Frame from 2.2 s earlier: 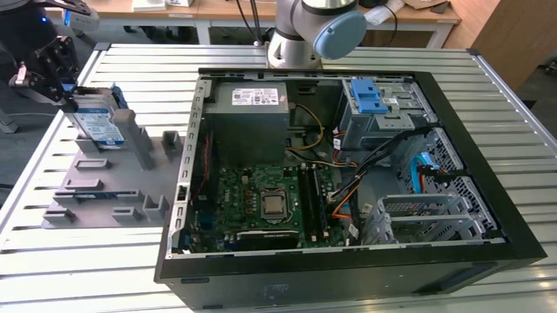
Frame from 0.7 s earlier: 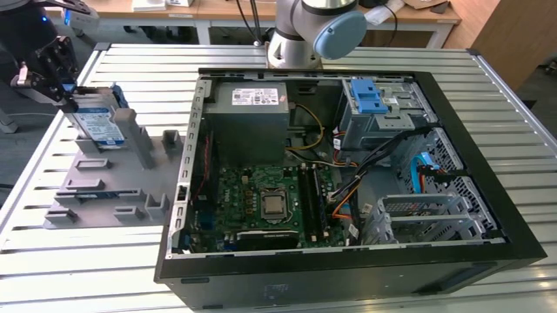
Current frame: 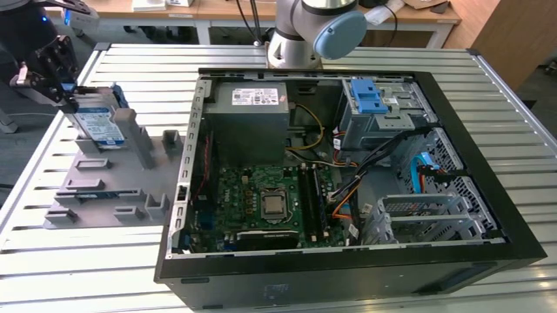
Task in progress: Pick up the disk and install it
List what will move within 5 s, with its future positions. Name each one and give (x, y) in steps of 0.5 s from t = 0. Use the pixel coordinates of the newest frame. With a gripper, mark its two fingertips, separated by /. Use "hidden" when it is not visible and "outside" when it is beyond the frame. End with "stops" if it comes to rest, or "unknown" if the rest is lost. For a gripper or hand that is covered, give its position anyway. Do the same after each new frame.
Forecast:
hard disk in blue caddy: (104, 118) (104, 118) (104, 118) (104, 118) (103, 116) (101, 113) (100, 111) (99, 109) (97, 107) (95, 104) (94, 102)
black two-finger gripper: (73, 111)/(78, 98) (74, 111)/(78, 99) (74, 110)/(77, 100) (74, 110)/(77, 100) (72, 108)/(76, 97) (71, 106)/(74, 96) (70, 104)/(73, 94) (68, 102)/(72, 92) (66, 100)/(70, 89) (65, 97)/(68, 86) (63, 94)/(67, 84)

